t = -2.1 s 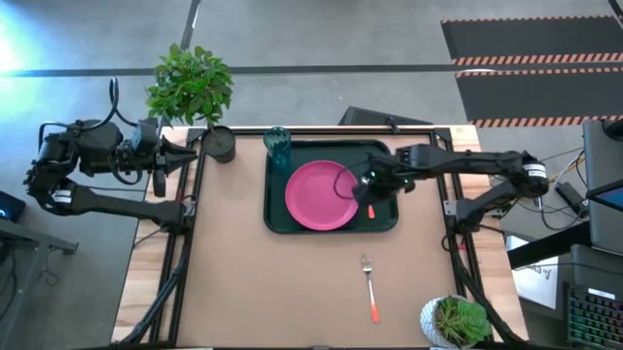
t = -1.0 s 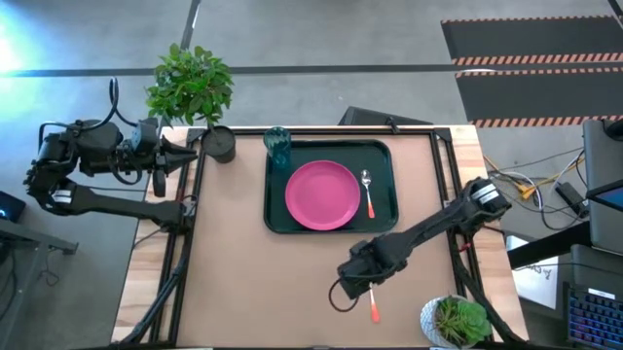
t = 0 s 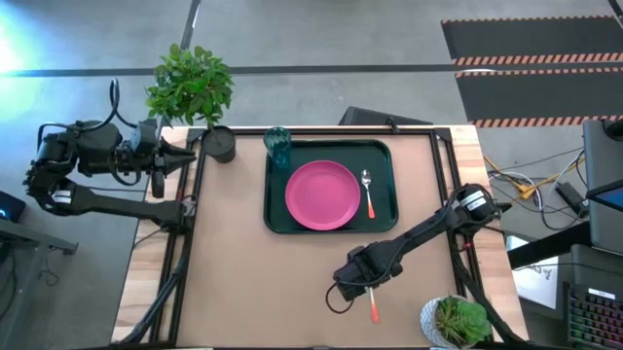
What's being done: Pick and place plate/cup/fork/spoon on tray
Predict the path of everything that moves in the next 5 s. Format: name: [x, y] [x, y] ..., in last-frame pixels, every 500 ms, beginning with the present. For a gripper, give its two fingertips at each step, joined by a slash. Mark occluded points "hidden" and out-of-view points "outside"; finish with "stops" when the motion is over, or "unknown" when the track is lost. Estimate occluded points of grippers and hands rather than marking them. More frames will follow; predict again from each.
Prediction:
fork with orange handle: [370, 289] [370, 289] [369, 286] [364, 257] [376, 194] [379, 192] [381, 193] [382, 193] stops
robot's right gripper: [359, 291]/[370, 285] [360, 291]/[370, 286] [365, 290]/[365, 290] [361, 260]/[361, 260] [373, 192]/[373, 192] [370, 180]/[370, 180] [373, 192]/[373, 192] [376, 190]/[376, 190] stops

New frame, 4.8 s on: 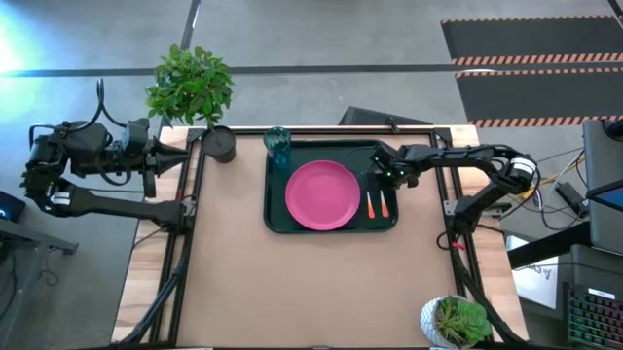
robot's left gripper: [194, 155]/[194, 157] [194, 155]/[194, 157] [194, 155]/[194, 157] [181, 152]/[181, 154] [154, 152]/[154, 154] [157, 188]/[156, 191] [186, 201]/[185, 203] [194, 203]/[193, 205] [216, 212]/[215, 214] [234, 218]/[233, 220] [242, 207]/[242, 209]
robot's right gripper: [376, 187]/[376, 187] [374, 185]/[375, 185] [368, 182]/[372, 182] [346, 153]/[348, 152] [367, 137]/[367, 135] [415, 196]/[413, 193] [433, 200]/[431, 197] [435, 216]/[433, 213] [424, 223]/[422, 220] [416, 226]/[414, 224] [398, 214]/[398, 211]

